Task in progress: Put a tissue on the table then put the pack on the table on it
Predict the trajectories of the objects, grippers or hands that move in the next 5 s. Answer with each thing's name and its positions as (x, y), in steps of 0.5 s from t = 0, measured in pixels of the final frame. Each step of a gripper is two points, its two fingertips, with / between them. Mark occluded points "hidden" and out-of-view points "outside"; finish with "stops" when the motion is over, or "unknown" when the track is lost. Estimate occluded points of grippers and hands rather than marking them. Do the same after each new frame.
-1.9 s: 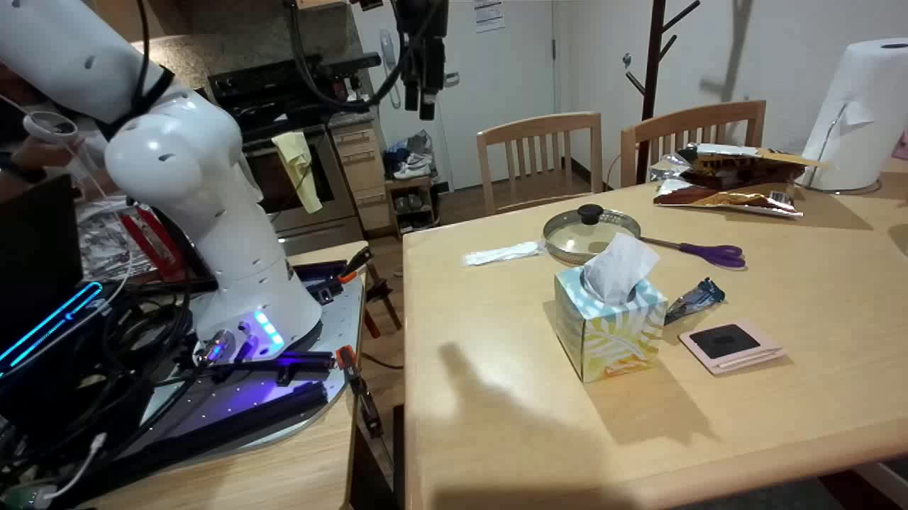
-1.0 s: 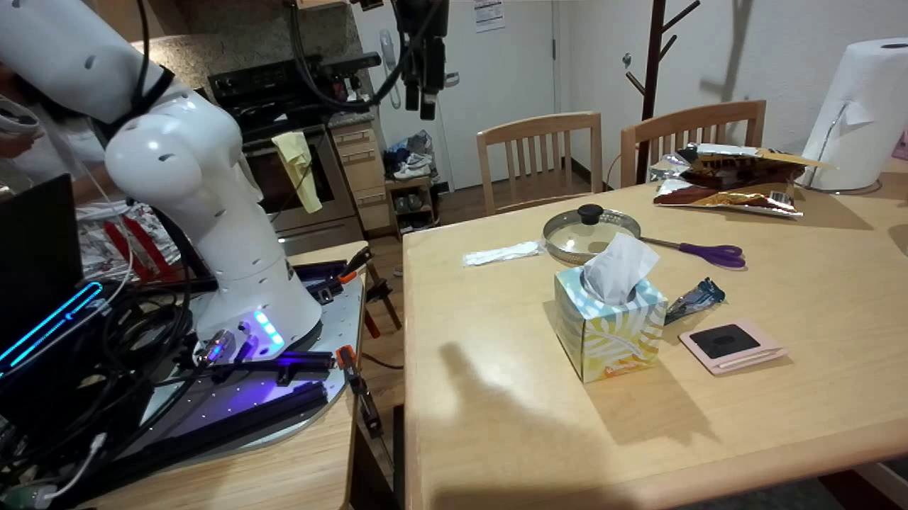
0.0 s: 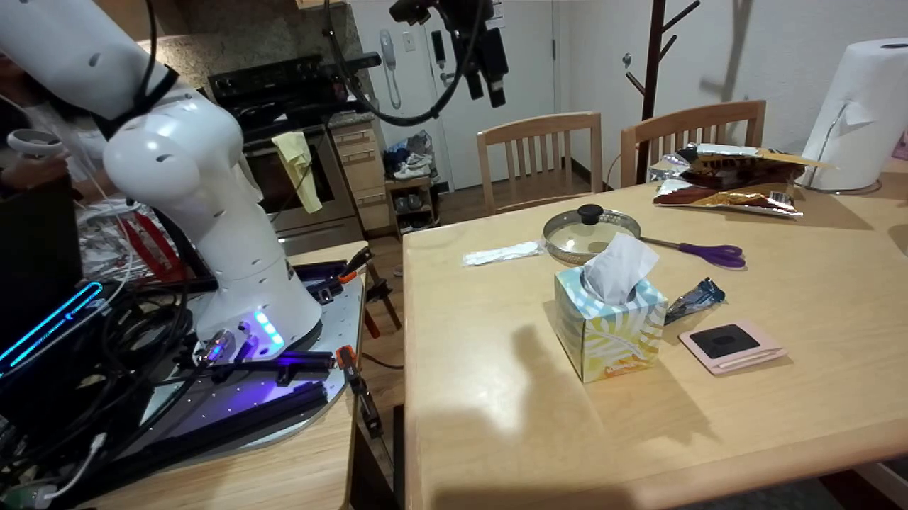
gripper: (498, 105)/(479, 99) (530, 121)/(507, 117) (566, 125)/(538, 125) (604, 123)/(570, 126) (638, 136)/(605, 133) (631, 151)/(602, 143) (664, 133)/(626, 133) (654, 189)/(621, 178) (670, 233)/(631, 217) (701, 249)/(651, 236) (704, 248)/(653, 235)

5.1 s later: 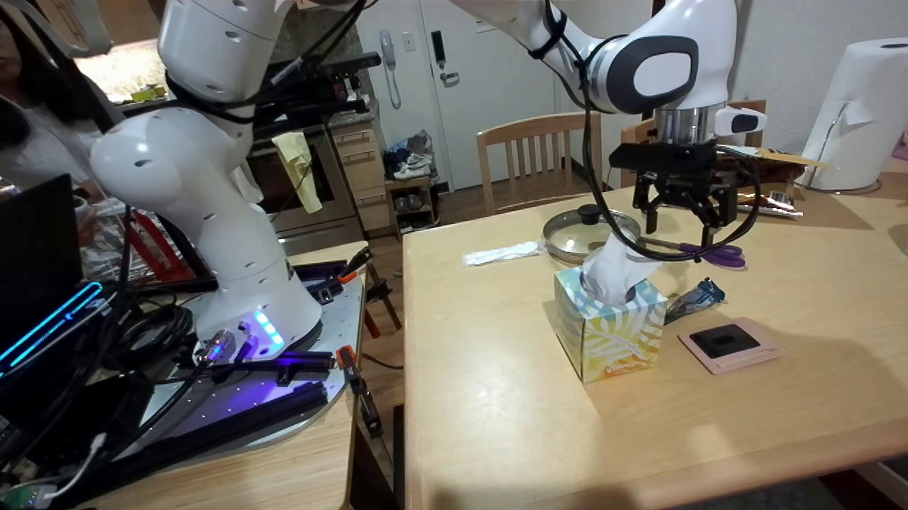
gripper: (704, 247)/(653, 234) (702, 247)/(653, 233) (688, 251)/(645, 234) (678, 253)/(638, 233) (678, 253)/(639, 233) (681, 241)/(640, 222) (681, 192)/(636, 177) (650, 233)/(618, 208) (623, 279)/(604, 245) (625, 274)/(608, 239) (642, 248)/(621, 217)

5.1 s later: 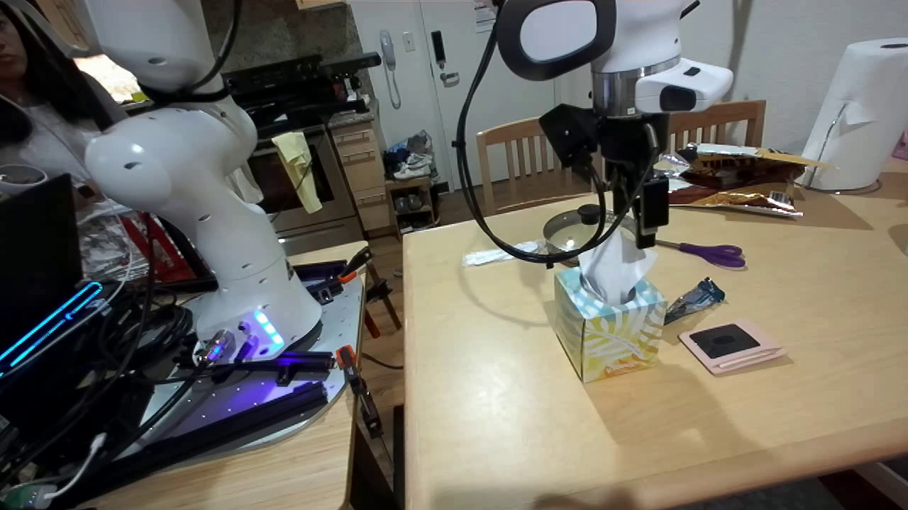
white tissue: (616, 266) (616, 267) (614, 269) (613, 271) (615, 267) (620, 247) (624, 219) (619, 198) (601, 177) (574, 157) (543, 158)
gripper: (643, 246)/(622, 215) (631, 261)/(613, 228) (618, 276)/(604, 246) (612, 273)/(606, 259) (610, 261)/(610, 261) (623, 224)/(622, 224) (630, 187)/(630, 187) (622, 157)/(622, 157) (605, 132)/(605, 132) (572, 110)/(572, 110) (536, 120)/(536, 119)

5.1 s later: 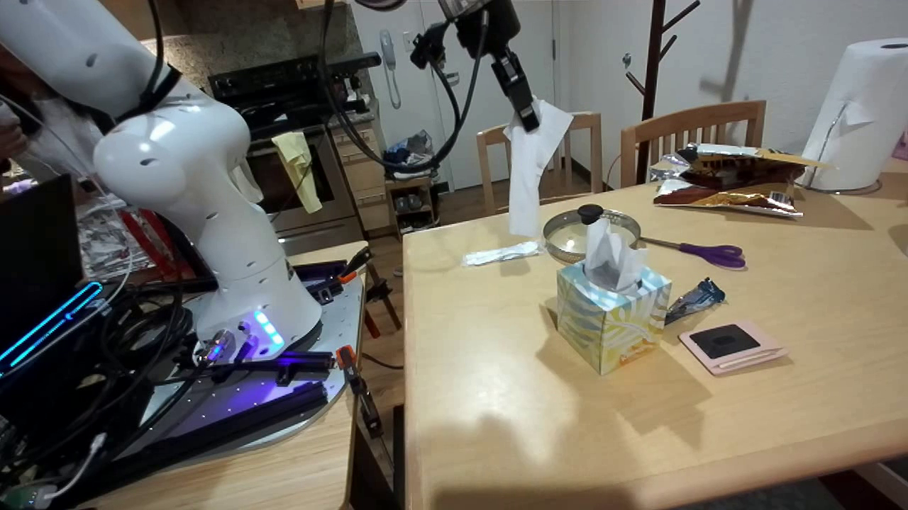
white tissue: (535, 160) (543, 187) (551, 213) (548, 242) (544, 271) (540, 280) (538, 280) (537, 271) (536, 256) (535, 241) (528, 245)
gripper: (533, 128)/(533, 128) (544, 166)/(544, 166) (551, 190)/(551, 190) (554, 191)/(554, 191) (542, 254)/(542, 254) (540, 286)/(533, 276) (542, 280)/(529, 257) (538, 268)/(528, 243) (541, 232)/(531, 210) (531, 212)/(521, 191) (521, 216)/(515, 191)

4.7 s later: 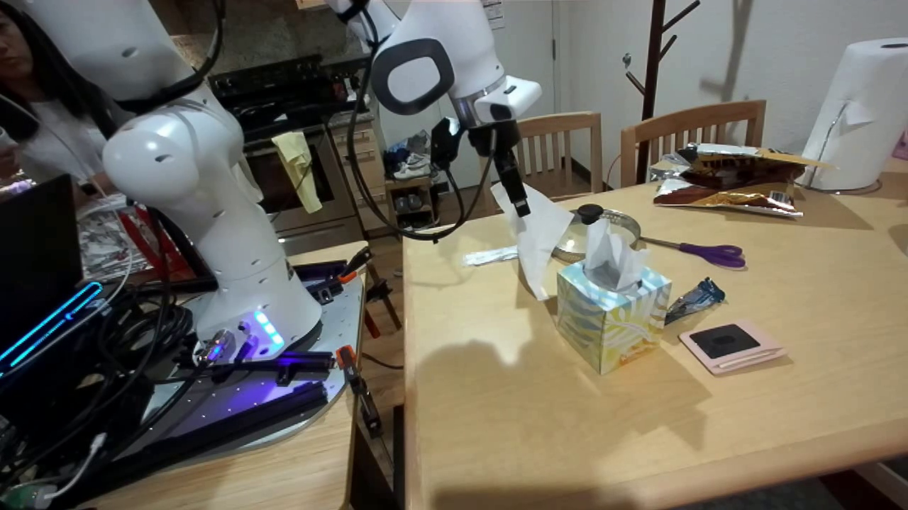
white tissue: (535, 234) (523, 254) (510, 259) (508, 259) (508, 259) (506, 271) (494, 283) stops
gripper: (524, 214)/(516, 191) (519, 222)/(512, 196) (514, 236)/(507, 208) (530, 219)/(517, 194) (564, 176)/(541, 157) (565, 176)/(540, 157) (554, 203)/(530, 186) (544, 200)/(523, 182) (538, 229)/(522, 207) (527, 262)/(514, 240) (527, 258)/(513, 236)

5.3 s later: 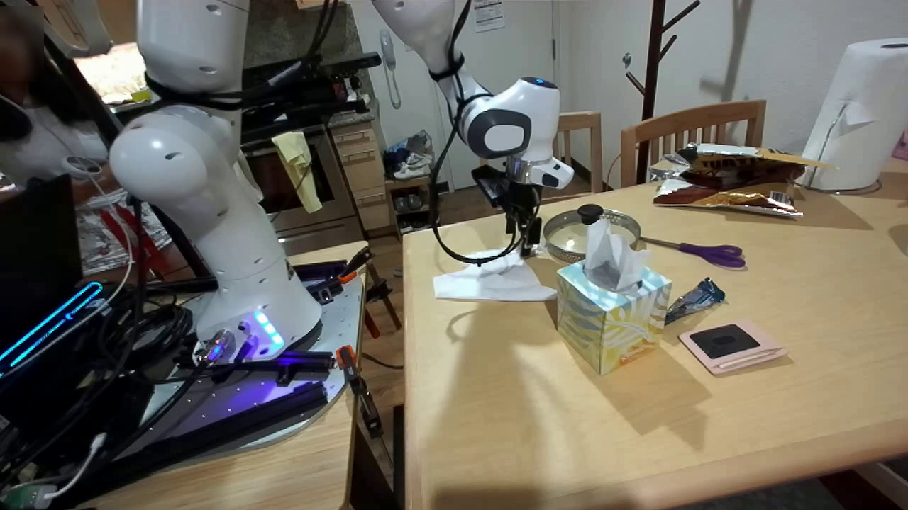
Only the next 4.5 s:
white tissue: (494, 283) (494, 283) (494, 283) (495, 281) (499, 277) (503, 275) (505, 269) stops
slim white pack: (502, 254) (502, 254) (502, 254) (504, 253) (508, 250) (513, 246) (516, 234) (512, 222) (510, 217) (507, 215)
gripper: (524, 255)/(510, 234) (523, 259)/(509, 240) (522, 259)/(509, 240) (520, 258)/(511, 245) (519, 253)/(515, 248) (526, 251)/(523, 247) (528, 238)/(526, 234) (526, 228)/(524, 224) (524, 224)/(521, 220) (521, 218)/(519, 214)

